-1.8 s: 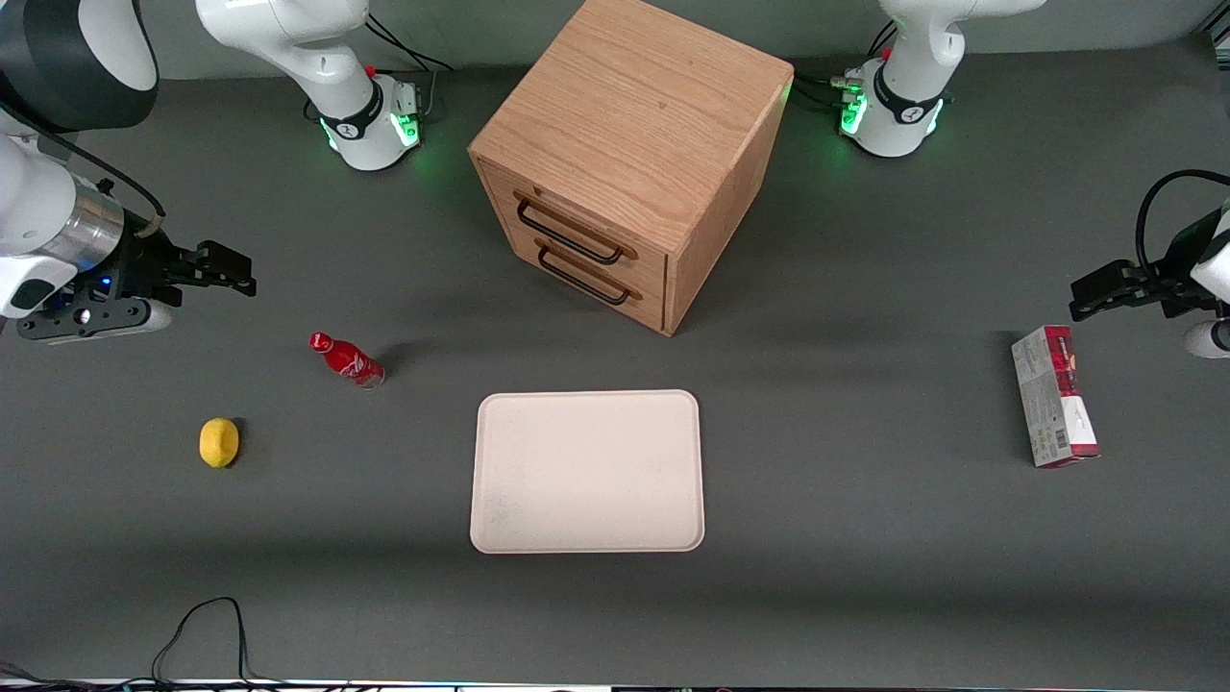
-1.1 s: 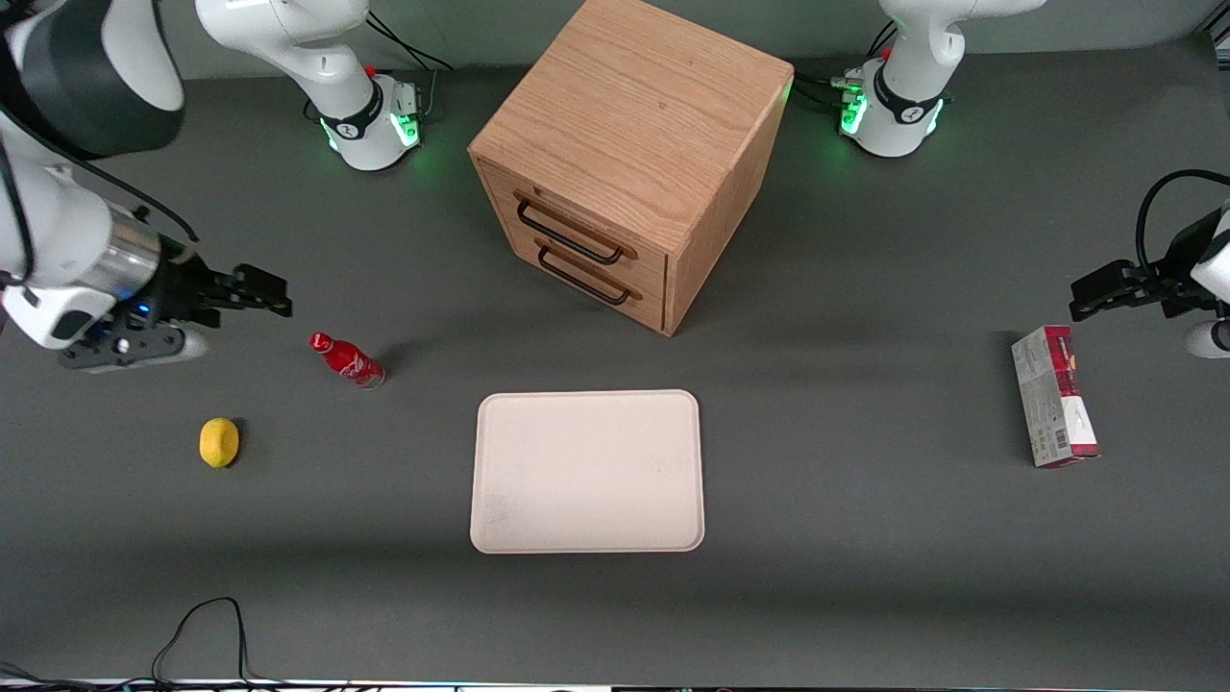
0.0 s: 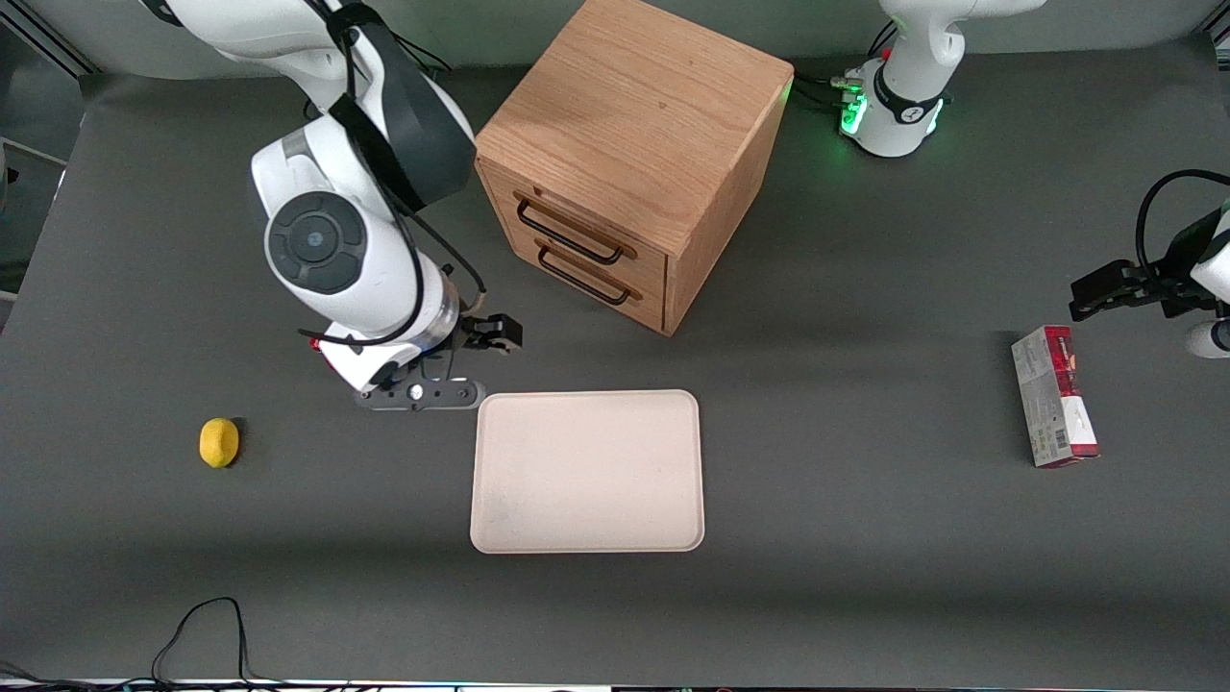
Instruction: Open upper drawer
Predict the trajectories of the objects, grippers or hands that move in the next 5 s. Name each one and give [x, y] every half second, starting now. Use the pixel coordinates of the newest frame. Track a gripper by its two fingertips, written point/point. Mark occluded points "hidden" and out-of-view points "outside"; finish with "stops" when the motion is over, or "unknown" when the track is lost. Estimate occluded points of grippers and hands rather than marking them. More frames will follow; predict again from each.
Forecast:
gripper: [437, 348]/[504, 347] [480, 316]/[547, 308] [493, 295]/[553, 269] [480, 274]/[533, 236] [489, 269]/[533, 223] [505, 275]/[548, 232] [512, 273]/[554, 230] [523, 275]/[564, 234] [522, 274]/[564, 235] [513, 285]/[556, 246] [508, 295]/[552, 258]

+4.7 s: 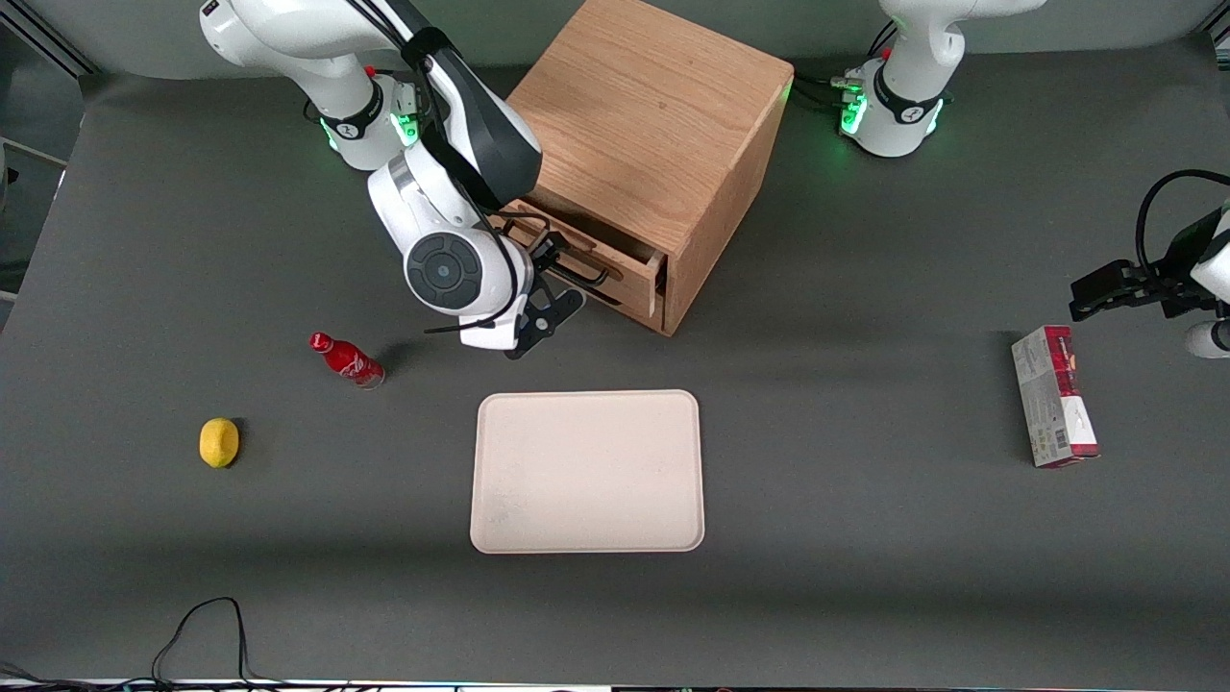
wooden upper drawer with black handle: [605, 181] [601, 186] [595, 196] [587, 208] [584, 211] [584, 213] [576, 224] [565, 241] [562, 248] [551, 262] [541, 276]
gripper: [509, 293]/[553, 256] [507, 297]/[552, 260] [498, 309]/[543, 273] [491, 318]/[537, 282] [488, 326]/[533, 288] [489, 327]/[534, 289] [482, 341]/[528, 304] [466, 369]/[507, 328] [466, 380]/[507, 338] [451, 401]/[492, 358] [439, 417]/[479, 372]

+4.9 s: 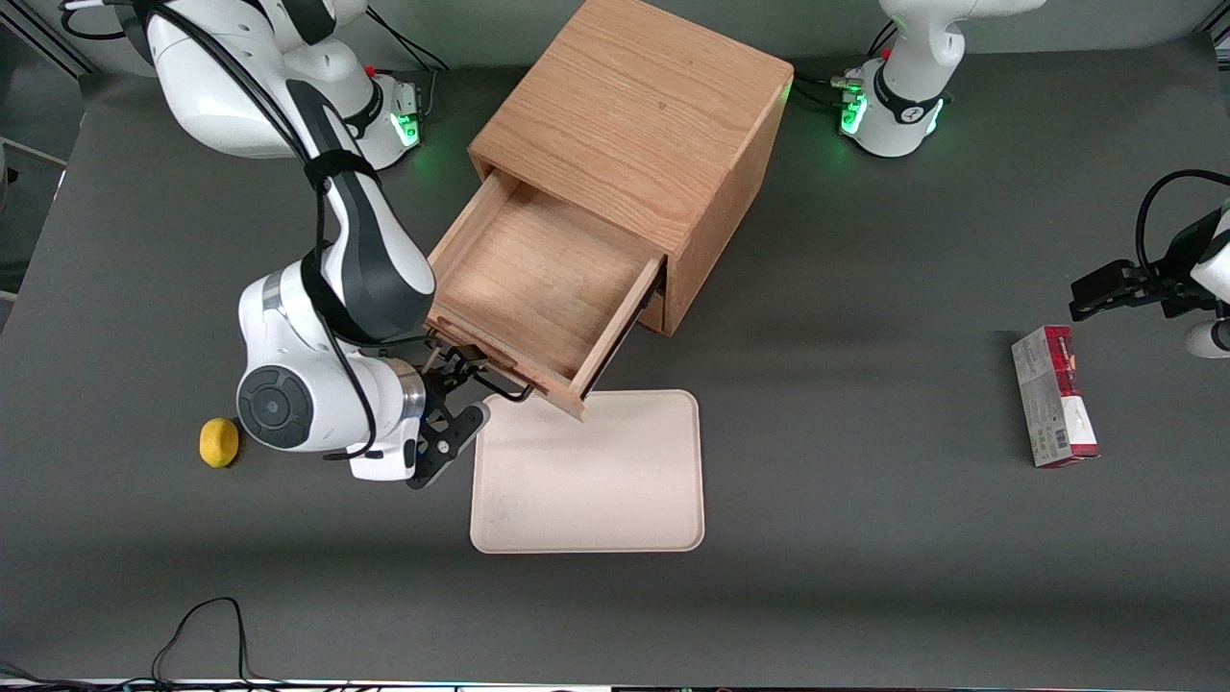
wooden upper drawer with black handle: [542, 275] [536, 283] [530, 290] stops
gripper: [441, 414]/[481, 370] [429, 429]/[467, 382] [421, 438]/[458, 391] [420, 438]/[457, 391] [420, 438]/[457, 390] [408, 444]/[448, 395] [337, 446]/[385, 393] [224, 376]/[290, 341] [192, 291]/[256, 267] [184, 288]/[250, 265] [209, 284]/[279, 270]

